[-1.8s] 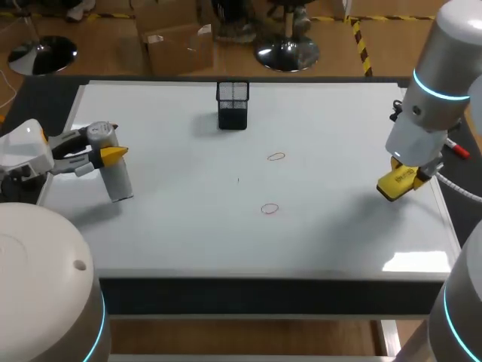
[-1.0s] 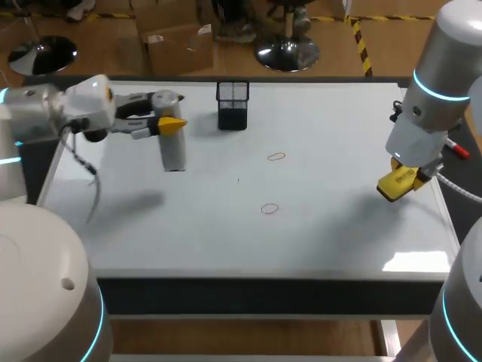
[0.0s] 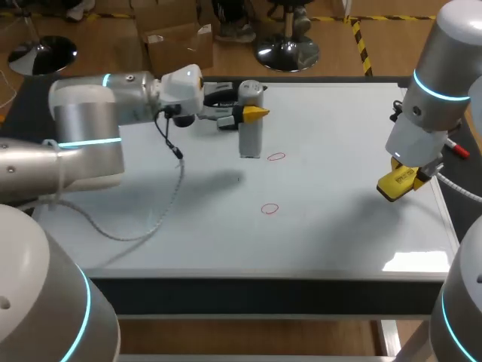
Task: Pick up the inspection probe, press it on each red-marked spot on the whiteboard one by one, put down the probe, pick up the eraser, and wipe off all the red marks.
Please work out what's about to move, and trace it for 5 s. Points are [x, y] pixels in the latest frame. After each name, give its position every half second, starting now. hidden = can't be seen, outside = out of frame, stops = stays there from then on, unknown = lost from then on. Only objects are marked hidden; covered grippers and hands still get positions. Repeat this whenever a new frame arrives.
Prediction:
grey inspection probe: [251, 119] [268, 121] [274, 121] [278, 121] [278, 110] [277, 99] [279, 76] [281, 52] stops
yellow whiteboard eraser: [400, 181] [400, 181] [400, 181] [400, 181] [400, 181] [400, 181] [400, 181] [400, 181] [395, 178] [382, 171] [346, 164]
robot's left gripper: [260, 97] [278, 99] [284, 99] [288, 100] [288, 100] [289, 90] [291, 51] [292, 26] stops
robot's right gripper: [407, 178] [407, 178] [407, 178] [407, 178] [407, 178] [407, 178] [407, 178] [407, 178] [407, 178] [402, 171] [350, 156]

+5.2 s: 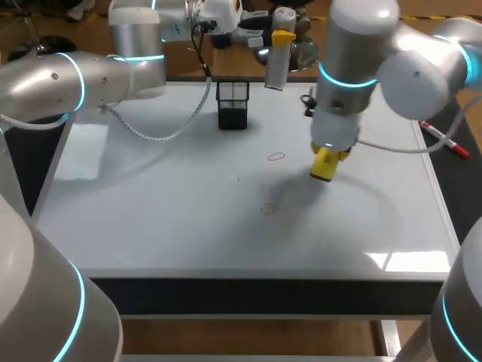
yellow whiteboard eraser: [326, 161] [294, 153] [273, 151] [265, 153] [266, 154] [280, 153] [295, 155] [323, 155] [355, 160] [378, 168] [386, 170]
robot's right gripper: [331, 154] [295, 145] [271, 144] [264, 146] [265, 150] [281, 150] [297, 151] [325, 147] [362, 153] [385, 164] [393, 164]

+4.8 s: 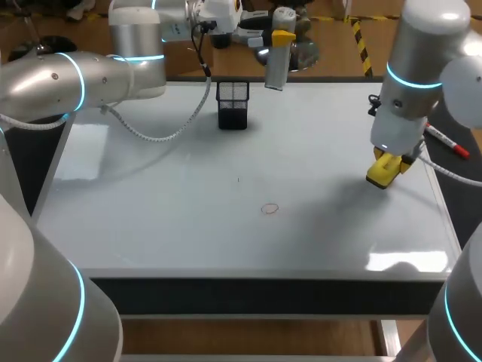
grey inspection probe: [280, 49] [280, 49] [281, 55] [276, 76] [272, 117] [268, 153] [274, 168] [276, 177] [276, 179] [274, 178] [271, 177]
robot's left gripper: [292, 25] [292, 25] [292, 29] [287, 51] [285, 94] [282, 130] [289, 151] [290, 156] [290, 159] [286, 161] [284, 164]

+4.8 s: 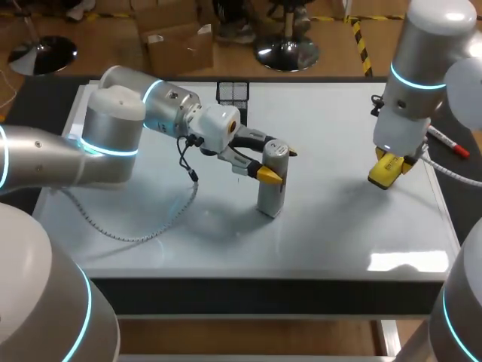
grey inspection probe: [273, 179] [268, 175] [264, 171] [249, 159] [220, 139] [206, 130] [204, 122] [197, 113] [185, 104] [175, 99] [175, 99]
robot's left gripper: [285, 163] [283, 165] [280, 161] [261, 144] [224, 120] [211, 109] [211, 104] [203, 91] [190, 83] [181, 79] [181, 79]

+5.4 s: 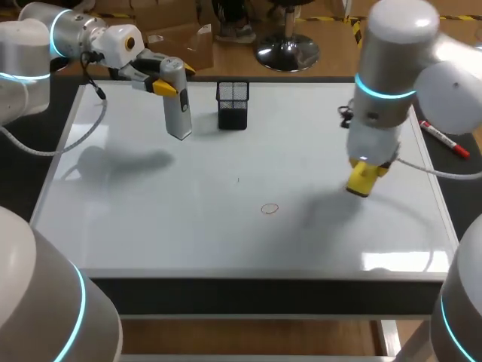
yellow whiteboard eraser: [364, 176] [317, 192] [289, 199] [261, 206] [258, 206] [264, 207] [283, 209] [289, 200] [293, 186] [296, 171] [298, 154]
robot's right gripper: [370, 169] [320, 184] [285, 196] [262, 199] [256, 201] [265, 202] [286, 203] [292, 196] [296, 185] [297, 178] [298, 148]

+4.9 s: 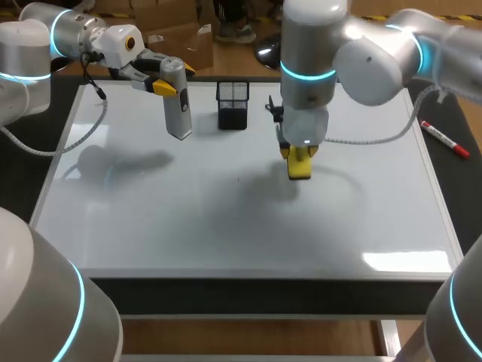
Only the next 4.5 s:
grey inspection probe: [175, 98] [175, 98] [175, 98] [175, 98] [175, 98] [175, 98] [175, 98] [175, 98] [178, 94] [181, 89]
yellow whiteboard eraser: [299, 159] [296, 131] [293, 127] [290, 122] [287, 118] stops
robot's left gripper: [181, 79] [181, 78] [181, 78] [181, 78] [181, 78] [181, 78] [181, 78] [181, 78] [181, 78] [187, 68]
robot's right gripper: [299, 155] [296, 127] [291, 115] [288, 114] [292, 116] [312, 108] [339, 94] [360, 86] [364, 88] [365, 88]

